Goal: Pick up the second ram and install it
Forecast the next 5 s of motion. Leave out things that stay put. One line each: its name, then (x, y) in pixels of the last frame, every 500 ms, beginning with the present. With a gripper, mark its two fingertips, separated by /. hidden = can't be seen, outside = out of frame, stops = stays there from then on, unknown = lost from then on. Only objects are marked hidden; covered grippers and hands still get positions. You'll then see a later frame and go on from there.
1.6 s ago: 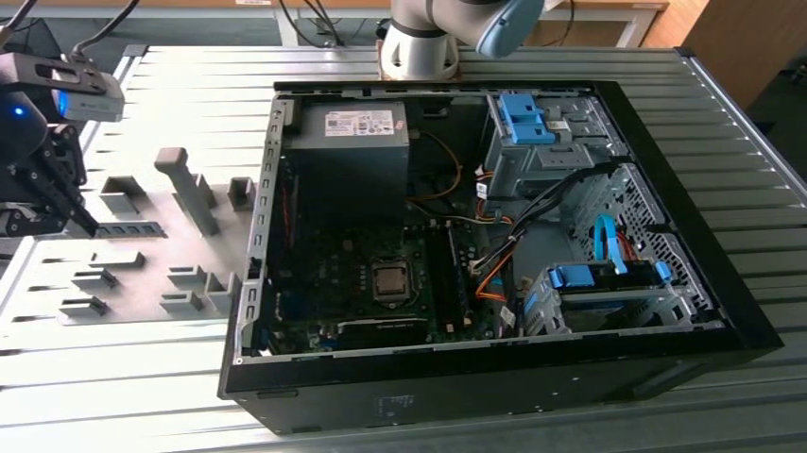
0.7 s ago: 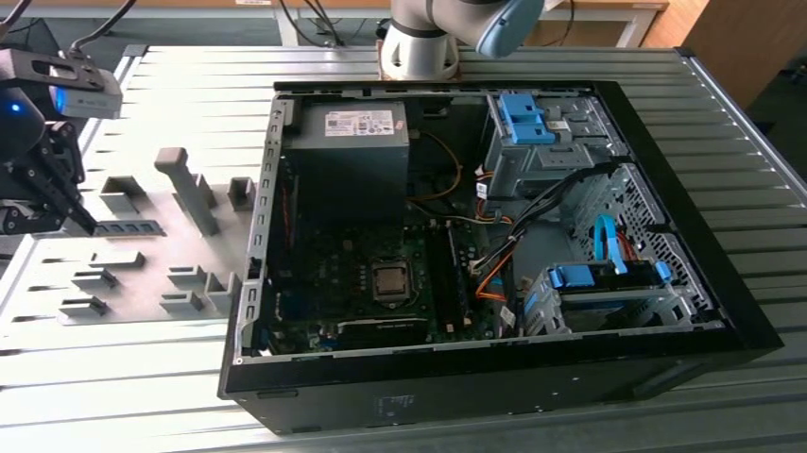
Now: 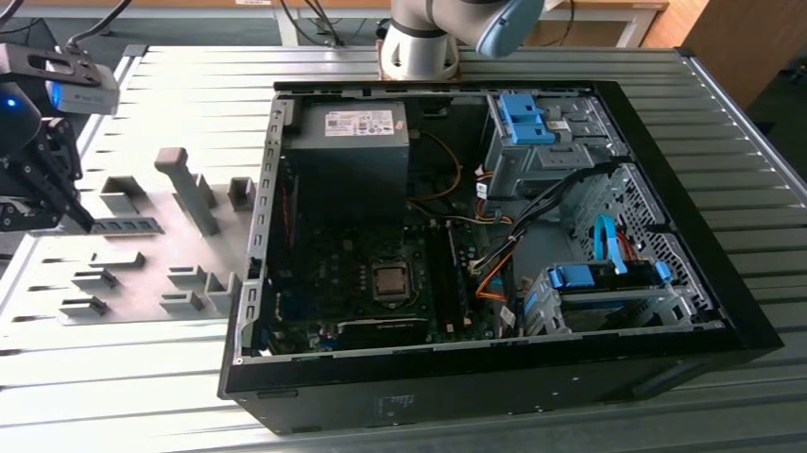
green RAM stick: (95, 226) (93, 224) (91, 223) (89, 221) (88, 220) (87, 219) (86, 218) (85, 217) (84, 216) (82, 215) (76, 210)
gripper: (77, 243)/(76, 247) (74, 241)/(73, 244) (73, 239)/(71, 242) (71, 238)/(69, 241) (70, 237)/(69, 240) (69, 236)/(68, 240) (68, 235)/(66, 238) (67, 234)/(66, 237) (67, 234)/(65, 237) (65, 232)/(63, 236) (60, 228)/(59, 232)

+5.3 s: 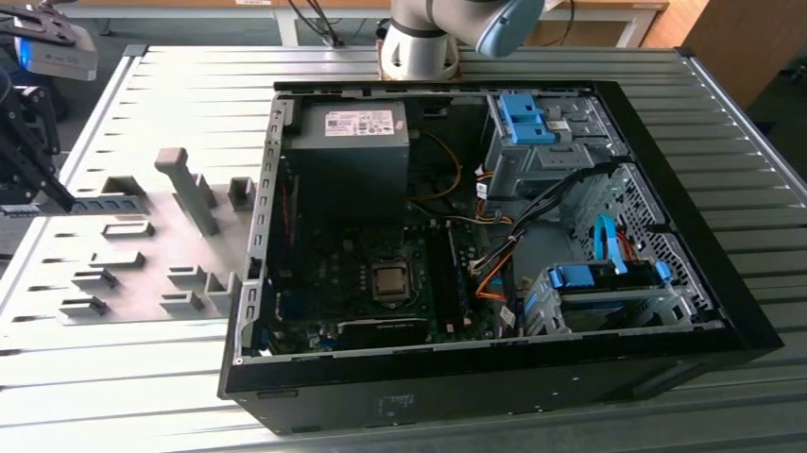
green RAM stick: (72, 205) (64, 198) (57, 191) (52, 186) (48, 182) (38, 171) (29, 161) (21, 152) stops
gripper: (56, 224)/(54, 228) (48, 217)/(47, 221) (40, 209)/(38, 213) (35, 205)/(33, 209) (31, 201)/(29, 205) (21, 192)/(19, 196) (10, 183)/(8, 186) outside stops

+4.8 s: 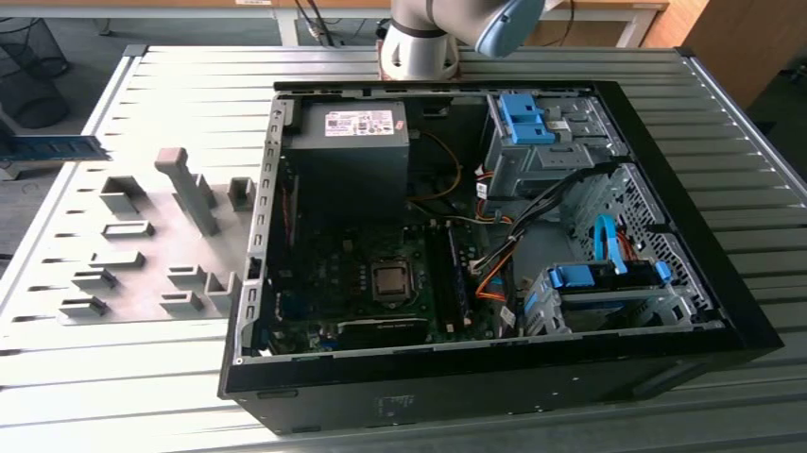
green RAM stick: (18, 148) (20, 148) (23, 148) (27, 148) (31, 148) (34, 148) (38, 148) (42, 147) (45, 147) stops
gripper: outside outside (3, 169)/(0, 173) (7, 169)/(5, 172) (11, 169)/(8, 172) (14, 169)/(12, 172) (19, 168)/(16, 172) (22, 168)/(20, 172) (26, 168)/(23, 171) stops

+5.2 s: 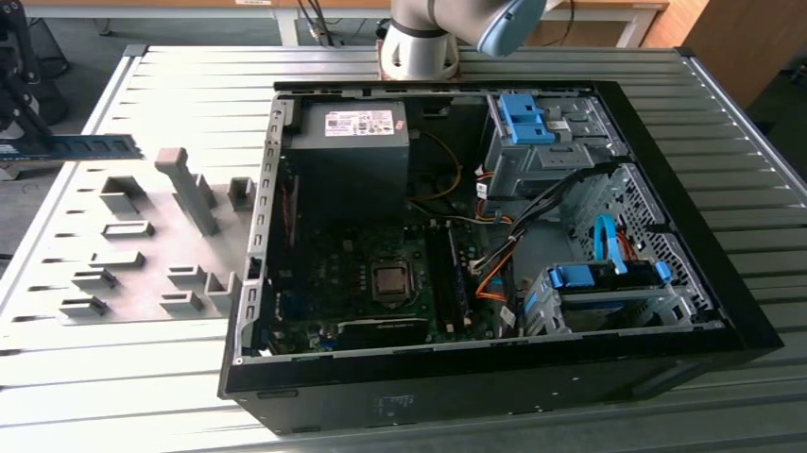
green RAM stick: (52, 147) (56, 147) (60, 147) (63, 147) (67, 147) (70, 147) (71, 147) stops
gripper: (33, 168)/(31, 171) (38, 167)/(36, 171) (43, 167)/(41, 171) (47, 167)/(45, 171) (50, 167)/(48, 170) (51, 167)/(50, 170) (53, 167)/(51, 170) stops

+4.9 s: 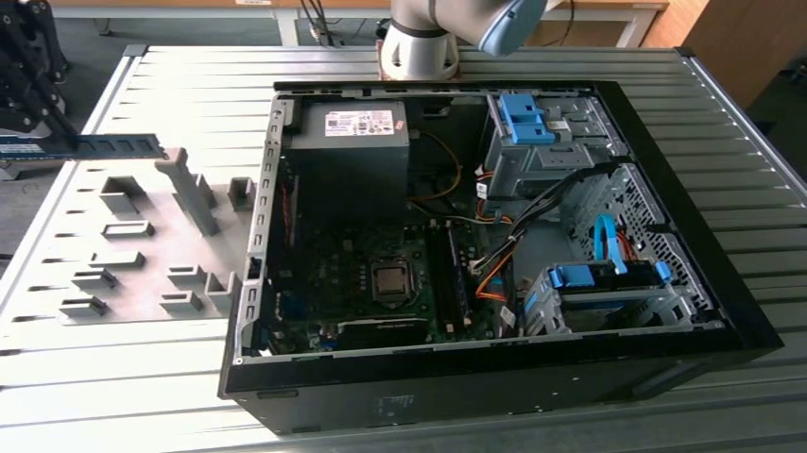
green RAM stick: (76, 147) (77, 147) (81, 147) (84, 146) (90, 146) (96, 146) (101, 146) (109, 146) (117, 145) (125, 145) (135, 145)
gripper: (58, 166)/(56, 170) (60, 166)/(59, 170) (64, 166)/(62, 170) (70, 166)/(68, 169) (75, 166)/(74, 169) (81, 165)/(79, 169) (87, 165)/(85, 169) (92, 165)/(90, 168) (97, 165)/(95, 168) (107, 164)/(105, 168) (121, 163)/(120, 167)

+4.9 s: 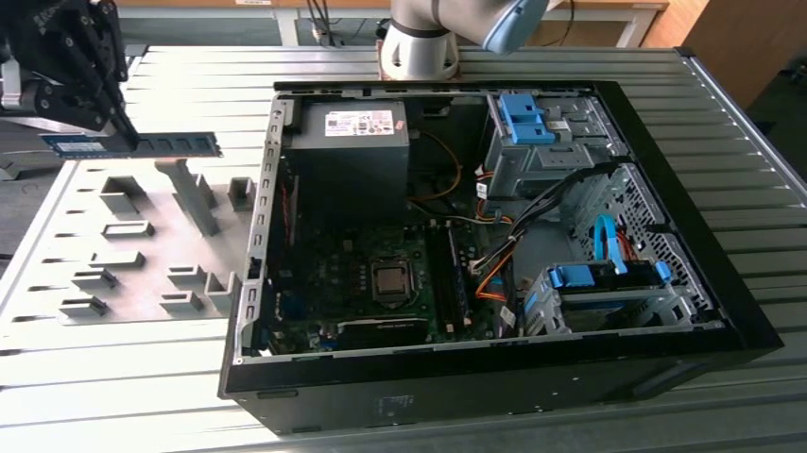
green RAM stick: (131, 145) (150, 145) (168, 144) (184, 144) (198, 143) (212, 143) (226, 143) (240, 142) (255, 141) (268, 141) (275, 141)
gripper: (118, 164)/(117, 167) (136, 163)/(135, 166) (154, 162)/(153, 165) (170, 161)/(169, 165) (185, 160)/(184, 164) (201, 160)/(200, 163) (216, 159)/(215, 162) (229, 158)/(228, 162) (242, 158)/(241, 161) (255, 157)/(254, 160) (269, 156)/(268, 160)

